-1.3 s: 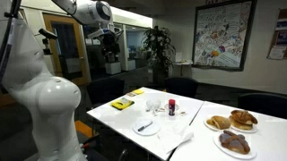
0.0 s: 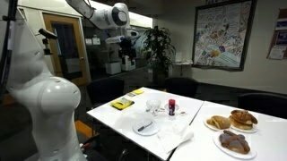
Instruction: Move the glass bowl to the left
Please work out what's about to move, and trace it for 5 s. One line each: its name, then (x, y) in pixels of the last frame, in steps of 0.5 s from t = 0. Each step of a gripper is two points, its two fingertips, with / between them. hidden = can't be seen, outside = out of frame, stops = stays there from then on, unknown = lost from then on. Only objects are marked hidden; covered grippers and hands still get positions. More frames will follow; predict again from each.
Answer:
gripper: (133, 65)/(125, 64) (143, 74)/(133, 72) (145, 74)/(135, 73) (155, 68)/(144, 69) (155, 70)/(144, 70) (155, 72)/(145, 72) (158, 80)/(147, 79) (159, 88)/(149, 86) (159, 93)/(150, 91) (158, 99)/(149, 96) (157, 102)/(149, 99)

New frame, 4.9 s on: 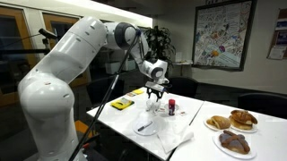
clear glass bowl: (153, 106) (153, 106) (153, 106) (153, 106) (153, 106) (154, 105) (153, 104) (150, 102) (147, 100) (142, 100) (142, 101)
gripper: (157, 101)/(150, 98) (156, 104)/(148, 101) (155, 105)/(148, 102) (155, 104)/(148, 101) (152, 103)/(148, 101) (150, 102)/(149, 102) (148, 101)/(147, 100) (144, 100)/(143, 100) (142, 99)/(142, 99) (135, 99)/(134, 99) (135, 100)/(131, 100)

